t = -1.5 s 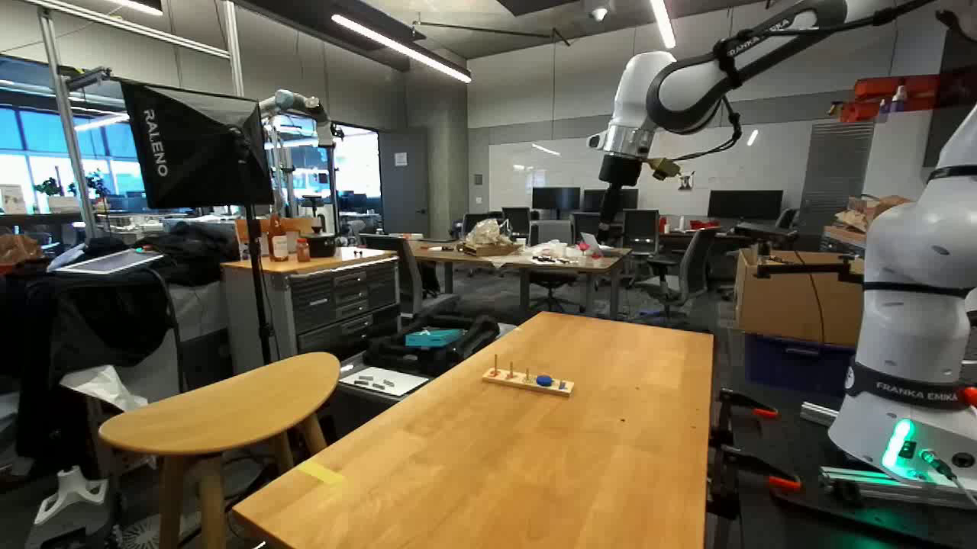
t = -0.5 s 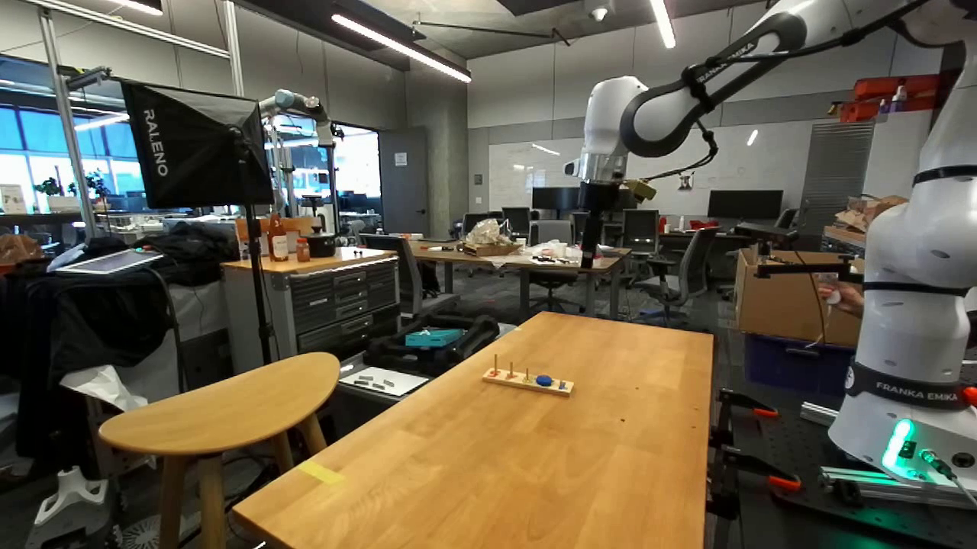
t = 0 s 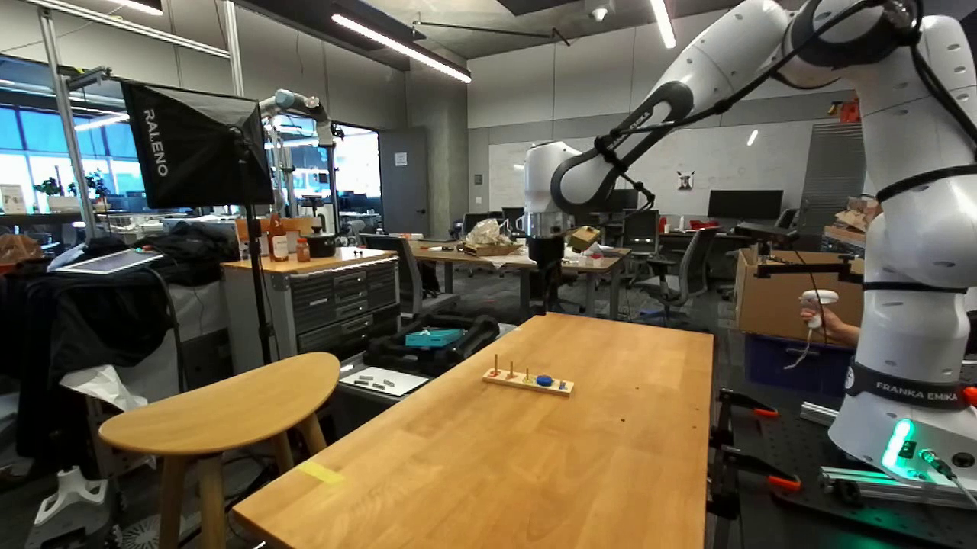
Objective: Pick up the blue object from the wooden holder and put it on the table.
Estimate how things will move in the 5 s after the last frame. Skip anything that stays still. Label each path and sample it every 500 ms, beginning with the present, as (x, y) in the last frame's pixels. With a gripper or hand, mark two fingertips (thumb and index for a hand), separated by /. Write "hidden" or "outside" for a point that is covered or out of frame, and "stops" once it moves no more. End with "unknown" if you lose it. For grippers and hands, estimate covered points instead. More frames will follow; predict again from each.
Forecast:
white handheld controller: (818, 305) (821, 320) (825, 334) (824, 341) (821, 343) (817, 339) (814, 337) (810, 336) stops
human hand: (817, 305)/(801, 311) (819, 320)/(804, 325) (821, 334)/(807, 339) (819, 341)/(805, 346) (815, 343)/(801, 348) (811, 339)/(797, 344) (808, 337)/(794, 342) (804, 336)/(790, 340) stops
gripper: (553, 301)/(542, 314) (550, 333)/(539, 348) (548, 346)/(538, 362) (555, 356)/(546, 373) (558, 365)/(550, 382) (553, 374)/(547, 388) (546, 379)/(543, 386) (544, 380)/(542, 385) (540, 369)/(533, 385) (535, 368)/(527, 386) (531, 377)/(527, 387)

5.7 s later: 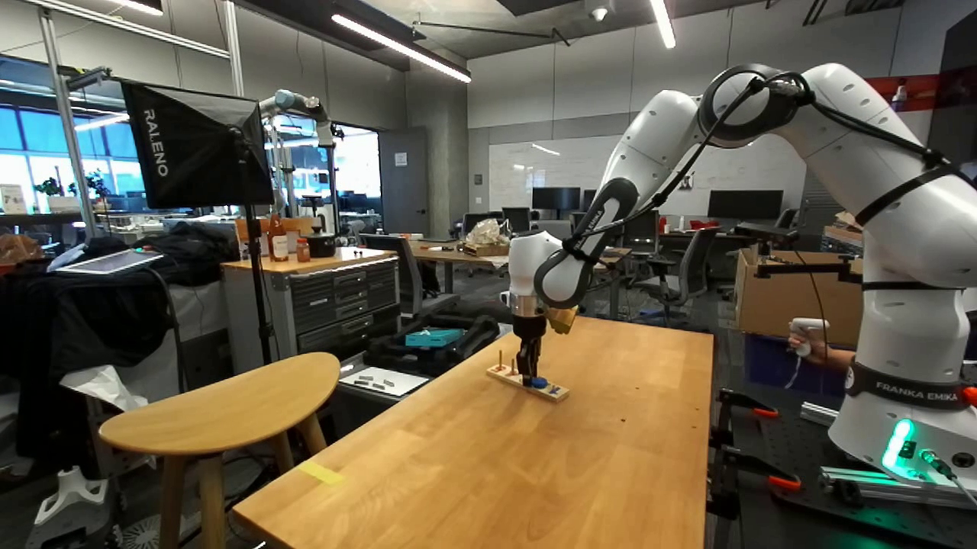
blue disc: (539, 383) (539, 383) (539, 383) (539, 383) (539, 383) (539, 383) (538, 380) (534, 360) (529, 341) (545, 340) (558, 355)
white handheld controller: (806, 332) (817, 328) (825, 330) (826, 329) (825, 326) (823, 327) (822, 329) (828, 329) (835, 328) (830, 343) (826, 329)
human hand: (800, 332)/(788, 337) (811, 330)/(799, 334) (818, 332)/(805, 336) (819, 330)/(807, 335) (818, 327)/(805, 332) (817, 328)/(804, 333) (816, 331)/(804, 335) (825, 329)/(813, 333) (833, 327)/(822, 331) (828, 341)/(815, 348) (823, 327)/(808, 332)
gripper: (532, 376)/(528, 385) (537, 369)/(530, 388) (539, 370)/(532, 388) (544, 372)/(536, 390) (544, 372)/(537, 390) (543, 372)/(536, 389) (543, 379)/(540, 388) (537, 375)/(533, 383) (528, 340)/(523, 347) (551, 333)/(546, 340) (563, 346)/(557, 355)

